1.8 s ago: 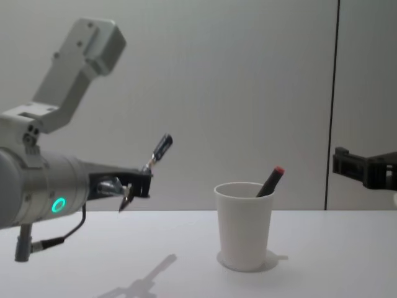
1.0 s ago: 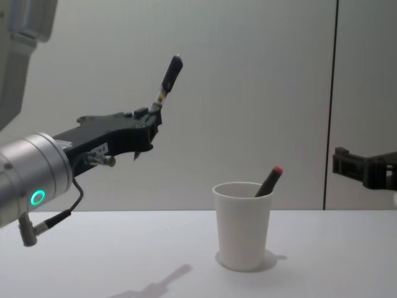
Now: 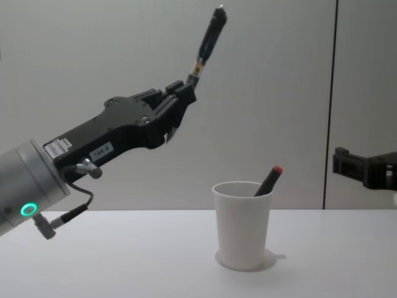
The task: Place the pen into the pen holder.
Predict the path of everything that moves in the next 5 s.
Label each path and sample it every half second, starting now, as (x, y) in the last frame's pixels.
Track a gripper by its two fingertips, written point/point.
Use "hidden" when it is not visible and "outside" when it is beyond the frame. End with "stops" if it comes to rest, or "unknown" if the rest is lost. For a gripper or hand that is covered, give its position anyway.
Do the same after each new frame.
black ballpoint pen: (195, 74) (216, 78) (233, 99) (237, 118) (238, 128) stops
left gripper: (181, 89)/(193, 94) (200, 95)/(209, 103) (215, 117)/(221, 129) (217, 134)/(220, 148) (217, 143)/(219, 158) stops
right gripper: (337, 156)/(396, 151) (337, 156)/(396, 151) (337, 156)/(396, 151) (337, 156)/(396, 151) (336, 155)/(396, 149) (328, 153)/(393, 143) (316, 155)/(381, 140) (297, 163)/(357, 141) (270, 171)/(323, 140) (262, 171)/(312, 136) (255, 162)/(303, 129)

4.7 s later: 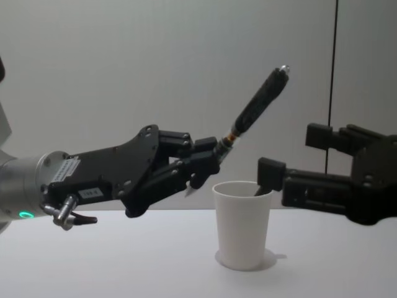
black ballpoint pen: (238, 130) (238, 130) (238, 130) (238, 130) (238, 130) (238, 130) (238, 131) (240, 131) (241, 129) (243, 128) (245, 126)
left gripper: (216, 145)/(218, 161) (216, 145)/(218, 161) (216, 145)/(218, 161) (216, 145)/(218, 161) (216, 145)/(218, 161) (216, 145)/(218, 161) (216, 145)/(218, 160) (216, 144)/(218, 160) (218, 142)/(218, 163) (222, 137)/(219, 173) (224, 132)/(218, 182)
right gripper: (259, 171)/(308, 135) (251, 156)/(299, 125) (244, 142)/(291, 115) (232, 130)/(279, 106) (218, 127)/(265, 103) (217, 126)/(257, 106) (229, 119)/(251, 107) (238, 114)/(251, 106) (240, 111)/(253, 103) (242, 108)/(255, 100) (244, 106)/(257, 97)

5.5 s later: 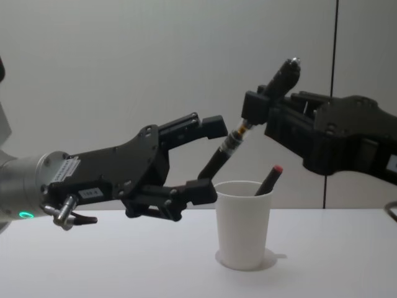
black ballpoint pen: (245, 126) (264, 122) (298, 115) (331, 110) (353, 108) (334, 112) (300, 121) (276, 131) (274, 140) (260, 147) (247, 181)
right gripper: (244, 105)/(257, 97) (263, 102)/(276, 94) (298, 96)/(312, 88) (330, 91)/(345, 85) (349, 91)/(364, 88) (331, 97)/(344, 96) (295, 106)/(308, 105) (271, 115)/(284, 114) (270, 124)/(283, 122) (256, 124)/(273, 122) (240, 125)/(274, 120)

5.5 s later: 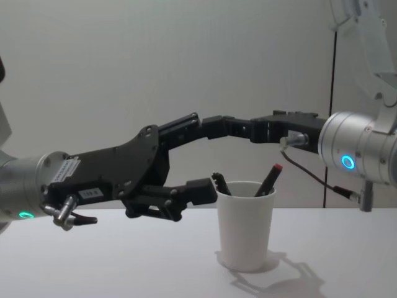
left gripper: (225, 125)/(215, 190) (225, 125)/(215, 190) (225, 125)/(215, 190) (225, 125)/(215, 190) (225, 123)/(217, 185) (227, 117)/(226, 170) (229, 113)/(238, 155) (229, 114)/(247, 147) (226, 118)/(252, 145) (221, 124)/(254, 146) (213, 129)/(252, 149)
right gripper: (223, 125)/(276, 118) (227, 118)/(280, 110) (230, 112)/(284, 102) (232, 107)/(286, 96) (243, 112)/(297, 101) (278, 131)/(332, 121) (321, 154)/(377, 145) (341, 164)/(396, 155) stops

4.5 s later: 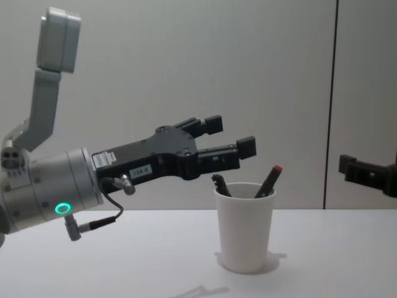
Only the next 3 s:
left gripper: (221, 124)/(254, 146) (213, 129)/(252, 149) (202, 135)/(245, 153) (186, 137)/(234, 154) (168, 136)/(219, 154) (151, 134)/(206, 152) (143, 132)/(200, 150)

